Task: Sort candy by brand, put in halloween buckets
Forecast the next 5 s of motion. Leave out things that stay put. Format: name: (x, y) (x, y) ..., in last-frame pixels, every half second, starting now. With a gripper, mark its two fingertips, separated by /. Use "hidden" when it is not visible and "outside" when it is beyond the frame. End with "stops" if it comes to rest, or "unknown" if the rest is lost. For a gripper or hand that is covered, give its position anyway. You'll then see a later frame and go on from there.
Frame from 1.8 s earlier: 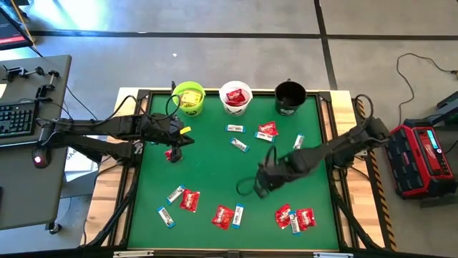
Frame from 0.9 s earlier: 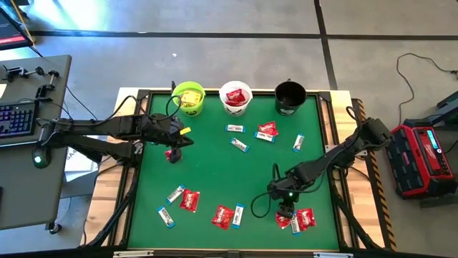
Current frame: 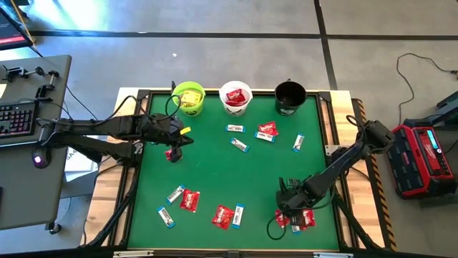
red Skittles packet: (283, 216) (276, 211) (273, 209) (271, 209) (271, 209) (271, 209) (272, 208) (268, 200) (257, 184) (246, 149) (238, 109)
blue and white candy bar: (294, 223) (286, 218) (282, 214) (280, 214) stops
robot's right gripper: (289, 212)/(288, 204) (282, 206)/(283, 199) (278, 201)/(278, 200) (277, 198)/(277, 198) (274, 198)/(275, 193) (273, 200)/(273, 194) (275, 204)/(275, 197) (274, 199)/(274, 198) (270, 189)/(270, 189) (245, 145)/(245, 145) (249, 96)/(249, 96)

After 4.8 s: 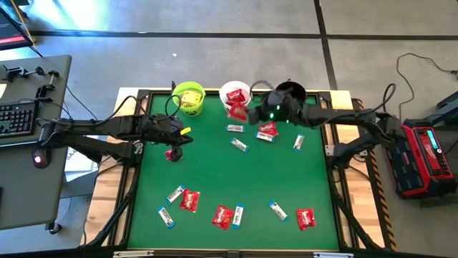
red Skittles packet: (239, 113) (237, 104) (235, 95) stops
robot's left gripper: (193, 140)/(193, 140) (193, 138)/(193, 138) (193, 138)/(193, 138) (192, 138)/(192, 138) (190, 142)/(190, 142) (189, 145)/(189, 145) (188, 152)/(188, 152) (185, 168)/(185, 168) (188, 175)/(187, 180) (186, 183)/(184, 191) (188, 191)/(185, 198)
robot's right gripper: (245, 111)/(245, 111) (248, 86)/(248, 86) (240, 93)/(240, 93) (242, 97)/(244, 95) (237, 96)/(238, 95) (228, 119)/(228, 119) (232, 138)/(232, 138) (248, 142)/(248, 142) stops

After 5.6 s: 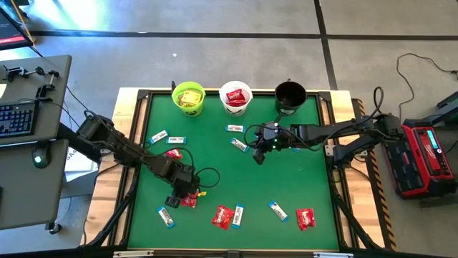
red Skittles packet: (189, 197) (191, 190) (206, 154) (220, 125) (229, 109) (236, 97) stops
robot's left gripper: (188, 191)/(186, 196) (185, 191)/(185, 191) (200, 159)/(200, 159) (216, 107)/(216, 107) (231, 94)/(231, 94) (229, 97)/(229, 97) (229, 97)/(231, 99) (244, 104)/(244, 105) (235, 116)/(235, 116) (208, 145)/(208, 145) (171, 155)/(173, 159)
robot's right gripper: (248, 145)/(248, 145) (248, 145)/(248, 145) (248, 145)/(248, 145) (248, 142)/(248, 142) (248, 140)/(248, 140) (248, 139)/(248, 139) (248, 138)/(248, 138) (260, 139)/(260, 139) (271, 167)/(271, 167) (279, 177)/(279, 177) (278, 170)/(278, 170)

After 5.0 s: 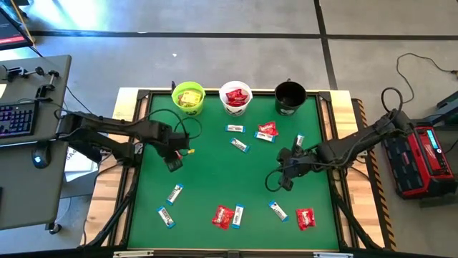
crumpled red Skittles packet: (173, 153) (175, 154) (182, 154) (199, 138) (220, 100) (229, 98) (237, 95) (237, 94) (237, 94) (238, 93) hidden
robot's left gripper: (171, 155)/(173, 159) (167, 154)/(171, 161) (175, 158)/(175, 159) (198, 150)/(198, 150) (219, 108)/(219, 108) (239, 105)/(239, 105) (240, 105)/(240, 105) (239, 99)/(240, 101) (238, 99)/(241, 103) stops
robot's right gripper: (278, 170)/(278, 170) (277, 168)/(277, 168) (274, 169)/(274, 169) (272, 165)/(272, 165) (271, 161)/(271, 161) (271, 157)/(271, 157) (269, 156)/(269, 156) (268, 157)/(269, 156) (266, 161)/(270, 157) (267, 164)/(270, 159) (267, 165)/(270, 161)

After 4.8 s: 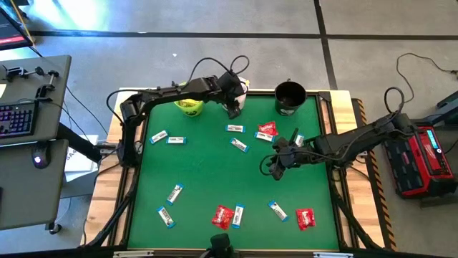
robot's left gripper: (235, 96)/(238, 103) (236, 107)/(238, 113) (235, 106)/(236, 108) (234, 114)/(234, 114) (228, 131)/(228, 131) (227, 137)/(227, 137) (227, 138)/(227, 138) (226, 131)/(226, 131) stops
robot's right gripper: (267, 165)/(270, 160) (267, 165)/(271, 161) (269, 167)/(272, 164) (282, 188)/(283, 186) (297, 214)/(301, 207) (298, 215)/(301, 207) (299, 215)/(301, 210) (299, 212)/(299, 212) (311, 222)/(314, 220) (320, 235)/(322, 226) (316, 231)/(318, 222)

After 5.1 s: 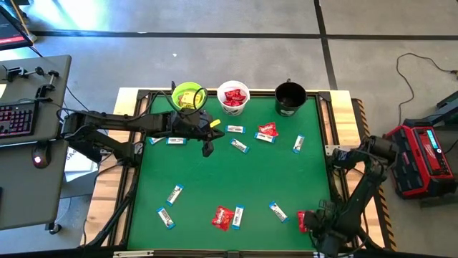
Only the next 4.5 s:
red Skittles packet: (306, 221) (299, 219) (296, 219) (276, 190) (257, 161) (251, 118) (244, 97) (233, 93) stops
robot's right gripper: (315, 231)/(317, 222) (309, 227)/(311, 219) (304, 222)/(304, 222) (291, 222)/(291, 222) (262, 172)/(262, 172) (247, 119)/(247, 119) (249, 93)/(249, 93) (238, 98)/(238, 98) (235, 103)/(237, 102) (233, 100)/(237, 98)

